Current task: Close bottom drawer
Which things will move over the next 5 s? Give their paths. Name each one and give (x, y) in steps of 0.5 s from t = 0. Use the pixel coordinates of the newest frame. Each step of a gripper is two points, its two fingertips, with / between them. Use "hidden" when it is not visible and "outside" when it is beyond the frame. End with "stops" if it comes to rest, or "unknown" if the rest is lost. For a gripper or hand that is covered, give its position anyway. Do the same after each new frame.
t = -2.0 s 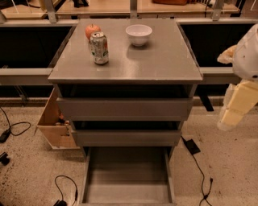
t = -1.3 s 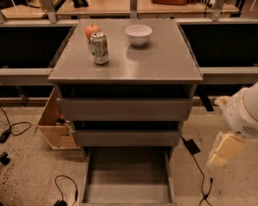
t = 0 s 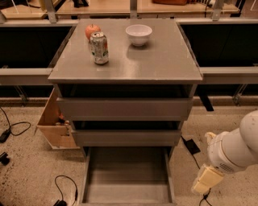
gray cabinet drawer: (127, 175) (127, 175) (127, 175) (127, 175) (127, 175) (127, 175) (127, 175) (127, 175) (127, 173) (127, 170) (127, 166)
robot gripper with yellow fingers: (196, 192)/(206, 135) (190, 197)/(196, 161) (184, 202)/(185, 187) (179, 204)/(177, 204) (175, 204)/(174, 204) (168, 204)/(168, 204) (165, 204)/(165, 204) (165, 204)/(165, 204) (162, 204)/(162, 203) (159, 201)/(159, 200) (156, 199)/(156, 196)

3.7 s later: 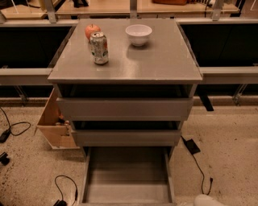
gray cabinet drawer: (127, 175) (127, 172) (127, 168) (127, 166) (127, 164) (127, 163) (127, 159) (127, 155) (127, 152) (127, 150) (127, 148)
robot gripper with yellow fingers: (164, 204)/(164, 204) (161, 203)/(161, 202) (158, 201)/(158, 198) (156, 196)/(155, 193) (156, 193)/(155, 190) (155, 192)/(154, 189) (154, 189)/(153, 187) (153, 187)/(152, 184) (151, 184)/(150, 182) (147, 182)/(146, 179) (146, 179)/(146, 177)

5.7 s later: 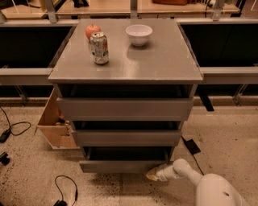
gray cabinet drawer: (127, 146) (127, 145) (127, 145) (127, 144) (127, 143) (127, 142) stops
robot gripper with yellow fingers: (147, 177)/(146, 174) (147, 175)/(147, 173) (147, 175)/(147, 173) (146, 178)/(149, 170) (144, 181)/(151, 167) (144, 180)/(151, 166) (146, 172)/(148, 167) (148, 168)/(147, 165) (148, 167)/(148, 165) (157, 167)/(156, 165) (181, 163)/(180, 160)

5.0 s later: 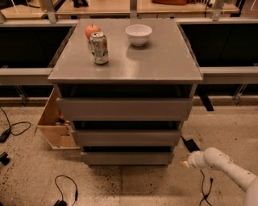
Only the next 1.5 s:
robot gripper with yellow fingers: (181, 163)/(180, 160) (181, 161)/(180, 159) (184, 162)/(183, 160) (200, 168)/(198, 166)

